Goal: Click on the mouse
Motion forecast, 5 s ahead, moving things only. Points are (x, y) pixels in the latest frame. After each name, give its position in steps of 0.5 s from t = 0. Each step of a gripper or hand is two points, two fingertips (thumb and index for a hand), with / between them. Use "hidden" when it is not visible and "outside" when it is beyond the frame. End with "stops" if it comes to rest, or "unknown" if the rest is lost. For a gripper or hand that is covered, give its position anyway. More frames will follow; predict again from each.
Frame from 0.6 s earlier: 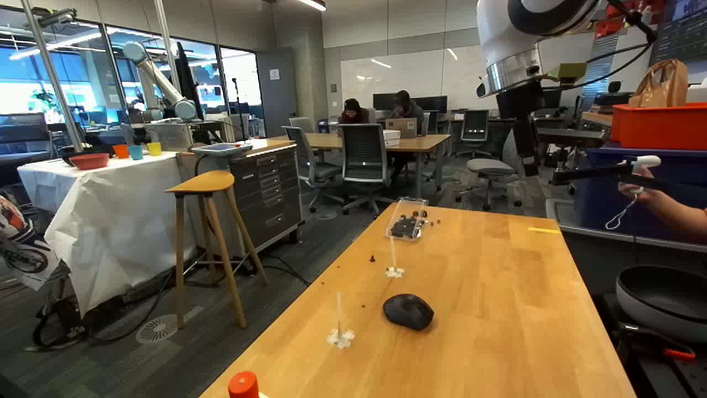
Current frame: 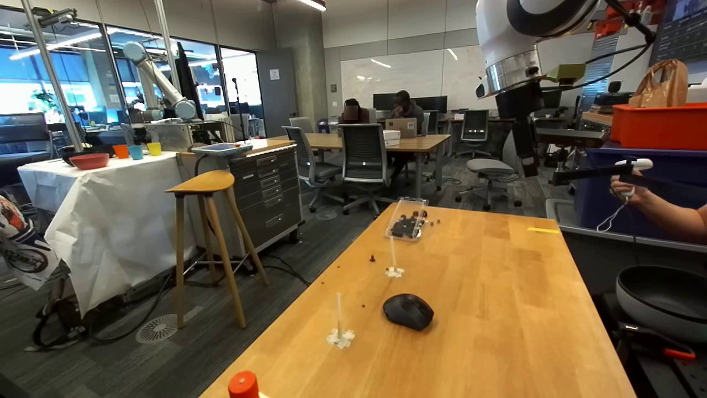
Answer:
human hand: (630, 169)/(612, 180) (624, 183)/(608, 190) (619, 196)/(605, 199) (615, 217)/(600, 219) (612, 237)/(596, 241) (614, 247)/(596, 253) (617, 243)/(597, 248) (617, 213)/(598, 218) (616, 186)/(598, 191) (617, 177)/(599, 182) (623, 158)/(603, 162)
gripper: (536, 168)/(534, 177) (519, 178)/(519, 191) (488, 206)/(488, 218) (463, 240)/(463, 240) (444, 272)/(444, 273) (427, 295)/(427, 295) (421, 302)/(421, 302) (418, 298)/(418, 299) (421, 263)/(421, 263) (447, 233)/(447, 233) (458, 199)/(458, 200)

